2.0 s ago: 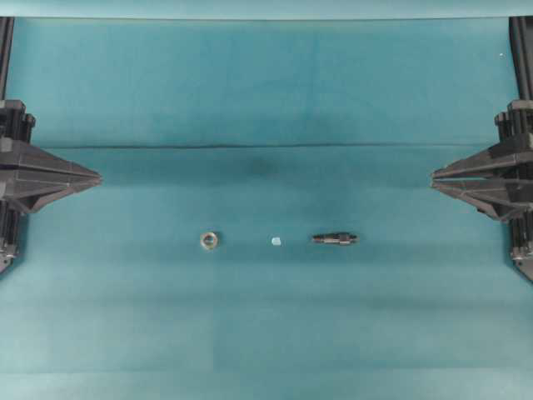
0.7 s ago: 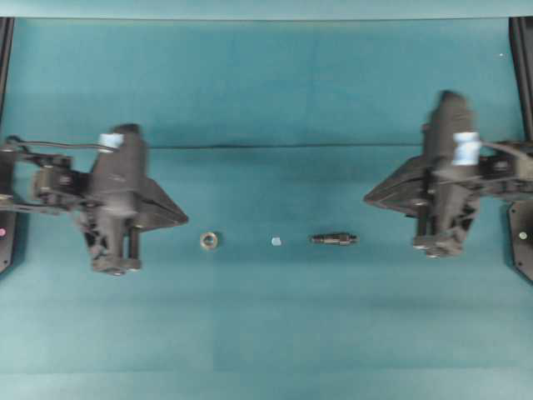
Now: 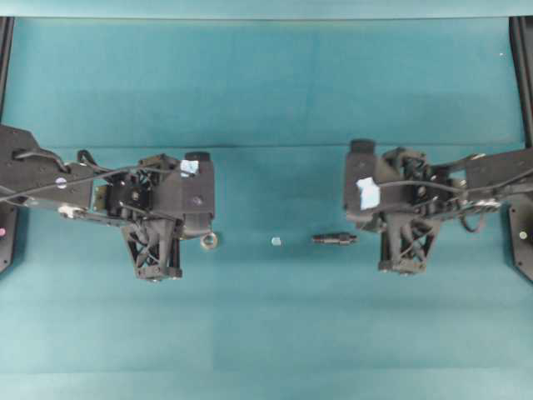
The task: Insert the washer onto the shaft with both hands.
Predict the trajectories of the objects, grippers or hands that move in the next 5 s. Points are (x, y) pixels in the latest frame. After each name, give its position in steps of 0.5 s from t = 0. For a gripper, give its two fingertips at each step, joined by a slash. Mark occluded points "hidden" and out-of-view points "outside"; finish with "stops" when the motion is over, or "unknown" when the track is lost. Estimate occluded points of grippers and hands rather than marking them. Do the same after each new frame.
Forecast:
robot's left gripper: (209, 231)/(209, 232) (210, 230)/(210, 231) (207, 209)/(208, 258) (213, 215)/(213, 265) (219, 214)/(220, 263) (213, 216)/(215, 264) (213, 216)/(215, 264) (214, 216)/(215, 264) (214, 217)/(216, 265) (216, 218)/(218, 263) (220, 234)/(220, 252)
robot's right gripper: (360, 224)/(360, 224) (351, 228)/(351, 226) (351, 257)/(349, 199) (346, 256)/(345, 200) (342, 259)/(340, 206) (343, 262)/(342, 210) (341, 263)/(340, 211) (342, 263)/(340, 211) (344, 263)/(343, 212) (344, 256)/(343, 219) (343, 242)/(343, 236)

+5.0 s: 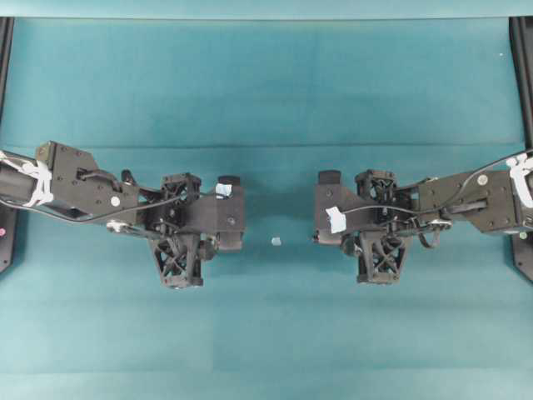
metal washer: (211, 242) (211, 242) hidden (218, 225) (235, 218) (243, 212) (247, 207) (251, 205) (255, 203) (262, 206) (268, 208)
dark metal shaft: (335, 239) (335, 239) (329, 234) (311, 222) (305, 219) (298, 215) (295, 216) (295, 220) (294, 221) (294, 216) (294, 216)
robot's left gripper: (220, 234)/(220, 252) (220, 235)/(220, 254) (229, 230)/(229, 249) (228, 215)/(229, 236) (241, 208)/(241, 229) (249, 198)/(249, 220) (252, 188)/(253, 210) (252, 188)/(253, 209) (257, 187)/(259, 209) (265, 193)/(266, 214) (271, 195)/(272, 216)
robot's right gripper: (343, 242)/(343, 236) (343, 242)/(343, 236) (339, 237)/(338, 232) (320, 224)/(320, 218) (319, 224)/(319, 218) (309, 220)/(309, 214) (304, 218)/(304, 212) (303, 227)/(303, 221) (305, 226)/(305, 220) (304, 222)/(304, 217) (304, 222)/(304, 216)

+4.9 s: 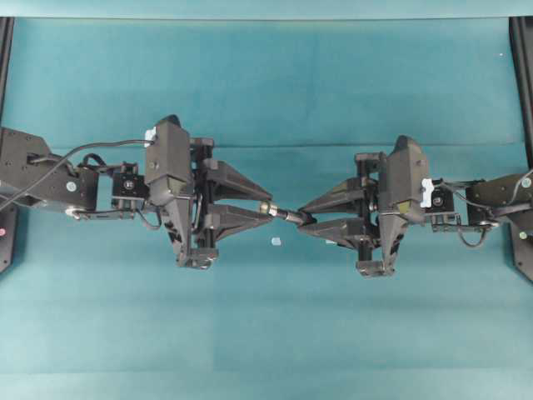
metal washer: (268, 208) (270, 209) (284, 211) (289, 212) (297, 212) (297, 212) (293, 212) (292, 214) stops
robot's left gripper: (270, 195)/(272, 216) (271, 196)/(273, 217) (283, 197)/(284, 218) (285, 198)/(287, 219) (299, 201)/(301, 221) (298, 201)/(300, 222) (297, 201)/(299, 222) (296, 189)/(300, 232) (280, 194)/(284, 237) (241, 208)/(243, 253) (228, 207)/(229, 252)

